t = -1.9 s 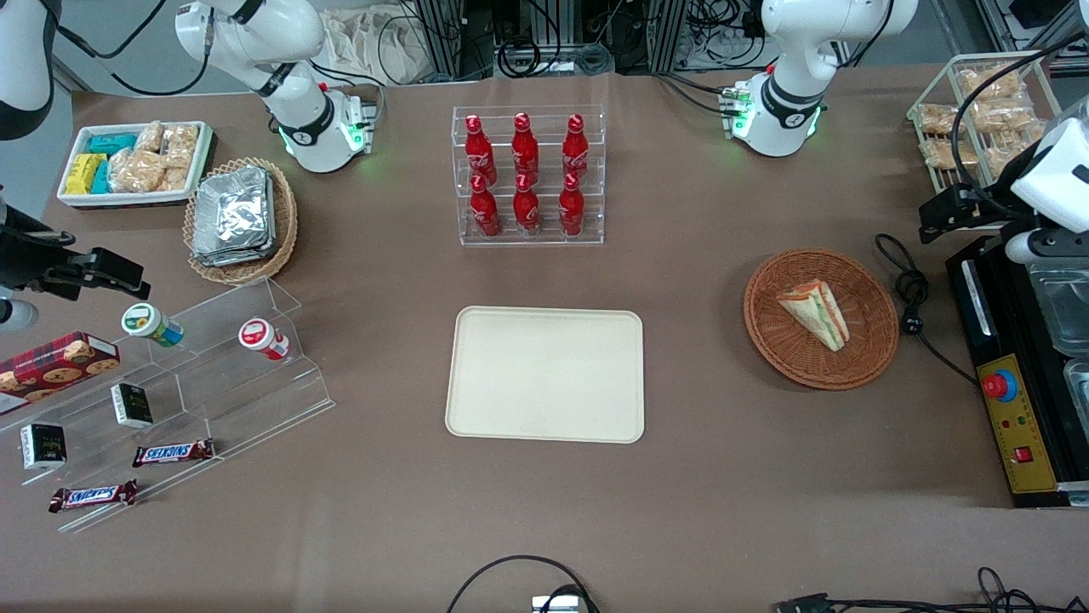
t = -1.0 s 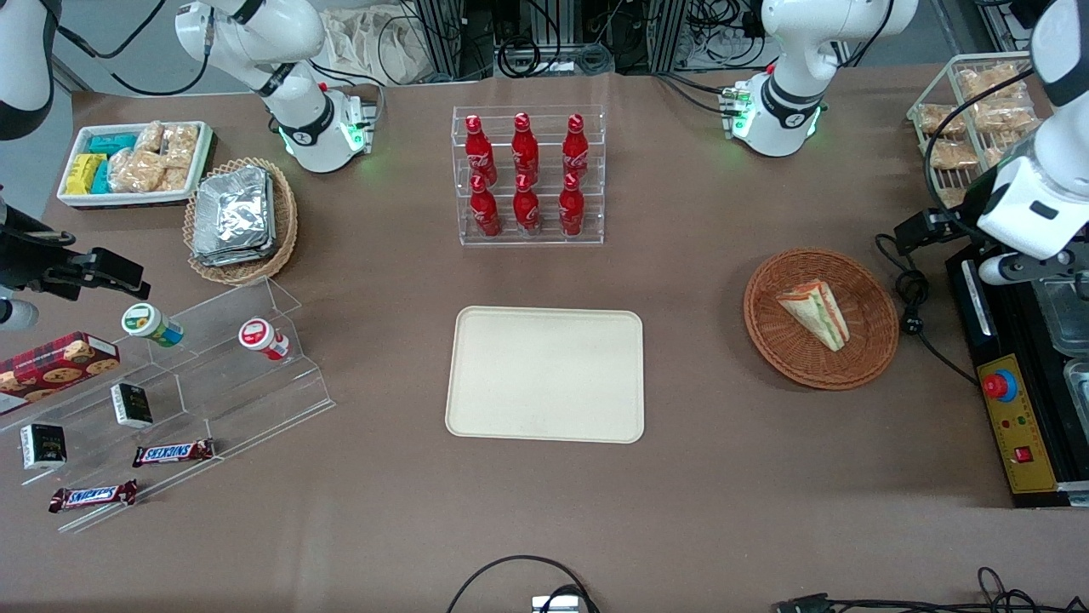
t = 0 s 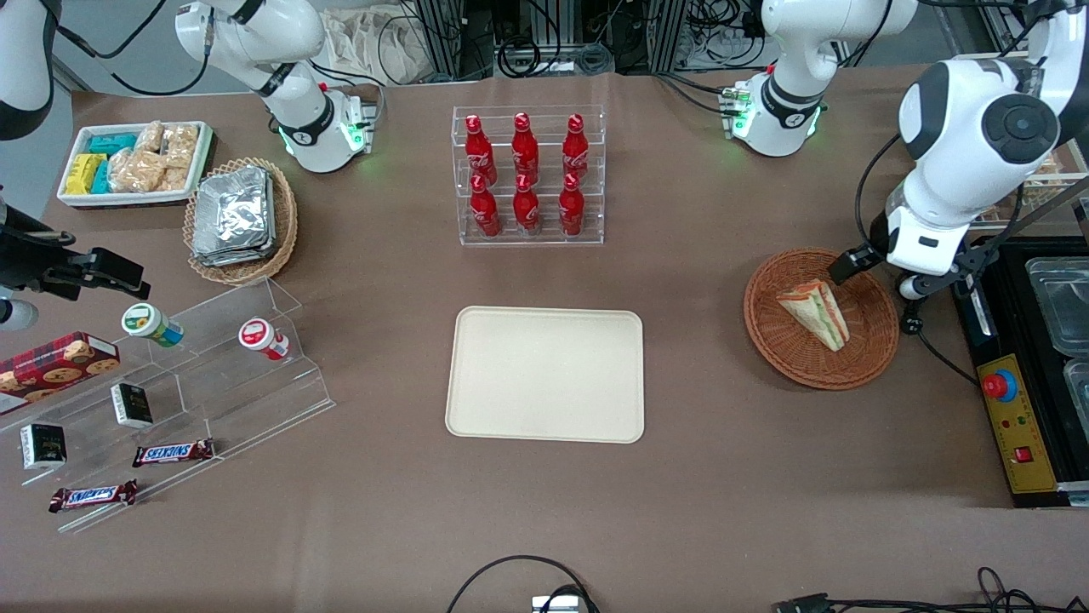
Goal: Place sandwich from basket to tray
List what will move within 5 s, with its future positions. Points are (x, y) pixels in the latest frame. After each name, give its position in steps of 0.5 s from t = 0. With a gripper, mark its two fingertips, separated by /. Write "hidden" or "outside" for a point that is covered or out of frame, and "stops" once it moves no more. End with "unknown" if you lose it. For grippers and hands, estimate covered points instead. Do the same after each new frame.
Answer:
triangular sandwich: (817, 313) (817, 313) (817, 313) (817, 313) (817, 313) (817, 313) (817, 313) (835, 310) (821, 323) (752, 338) (677, 352)
gripper: (837, 280)/(883, 257) (821, 291)/(861, 268) (806, 301)/(844, 279) (803, 311)/(839, 289) (799, 321)/(833, 299) (803, 319)/(824, 304) (806, 315)/(822, 305) (825, 303)/(843, 297) (813, 310)/(833, 308) (739, 315)/(760, 317) (662, 331)/(682, 335)

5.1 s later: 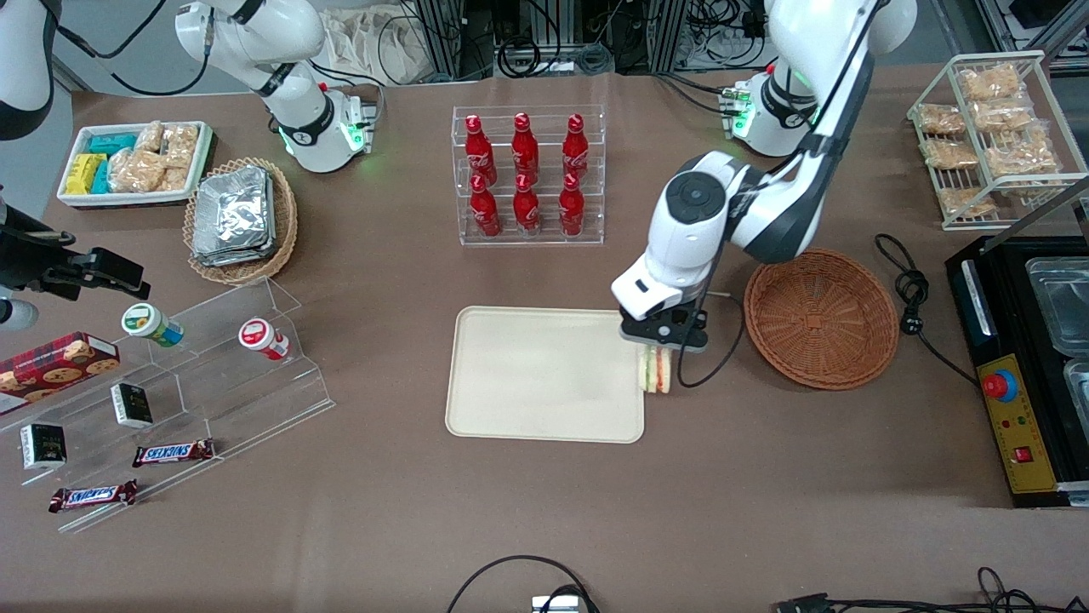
triangular sandwich: (655, 356) (632, 370) (611, 382) (603, 375) stops
gripper: (646, 338)/(665, 341) (611, 362)/(629, 365) (602, 371)/(619, 373) (592, 362)/(610, 365) (592, 361)/(613, 364) (581, 359)/(623, 364) (582, 361)/(630, 364) (642, 383)/(696, 378) (738, 370)/(798, 358) (814, 336)/(880, 326) (881, 293)/(953, 290)

